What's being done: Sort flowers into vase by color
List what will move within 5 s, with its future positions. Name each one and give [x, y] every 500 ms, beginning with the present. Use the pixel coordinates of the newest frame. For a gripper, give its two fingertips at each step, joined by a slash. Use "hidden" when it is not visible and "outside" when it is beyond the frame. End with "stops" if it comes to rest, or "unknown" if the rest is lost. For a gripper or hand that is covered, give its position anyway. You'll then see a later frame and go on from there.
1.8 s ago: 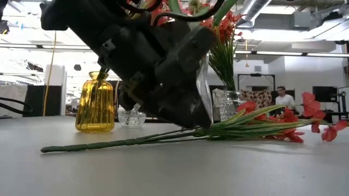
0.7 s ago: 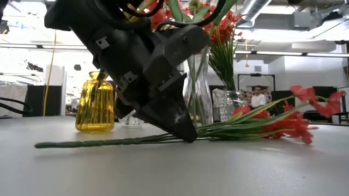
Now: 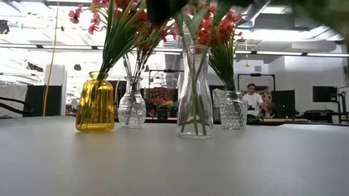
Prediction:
robot's left gripper: [246, 22]/[246, 22] outside outside outside outside outside outside outside outside outside outside

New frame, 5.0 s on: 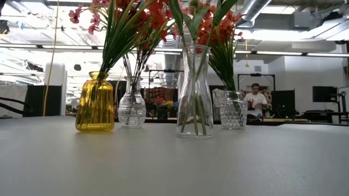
red flower bunch with long green stem: hidden hidden hidden hidden hidden hidden [62, 3] hidden hidden [88, 15] [106, 27]

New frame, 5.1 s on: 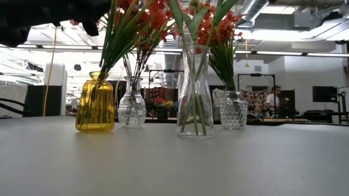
red flower bunch with long green stem: [110, 30] [110, 35] [108, 37] [103, 37] [93, 37] [84, 37] [76, 37] [73, 37] [73, 37] [76, 37] [83, 36]
robot's left gripper: outside [125, 9]/[125, 9] [121, 19]/[121, 18] [110, 23]/[113, 20] [94, 16]/[98, 12] [76, 6]/[78, 0] [69, 4]/outside outside outside outside outside
robot's right gripper: outside outside outside outside outside outside outside outside outside outside/[279, 3] [279, 27]/[272, 38]

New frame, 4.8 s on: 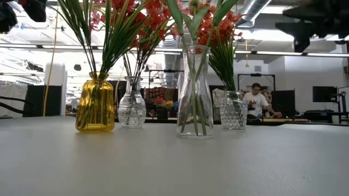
red flower bunch with long green stem: [81, 36] [86, 36] [90, 36] [90, 36] [83, 36] stops
robot's left gripper: outside outside [100, 1]/outside [101, 23]/[98, 19] [96, 36]/[90, 33] [85, 34]/[79, 30] [85, 42]/[78, 38] [84, 51]/[79, 48] [84, 53]/[80, 49] [86, 51]/[83, 47] [81, 56]/[66, 47]
robot's right gripper: [282, 13]/[274, 26] [274, 39]/[268, 50] [272, 46]/[267, 57] [271, 53]/[267, 62] stops

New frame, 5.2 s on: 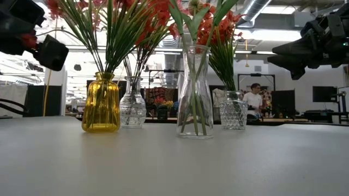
robot's left gripper: [67, 51]/[41, 37] [55, 53]/[29, 29] [35, 94]/[25, 69] [78, 85]/[71, 73] [89, 48]/[84, 43] [85, 50]/[83, 49] [85, 41]/[82, 39] [87, 32]/[84, 30] [89, 47]/[85, 46] stops

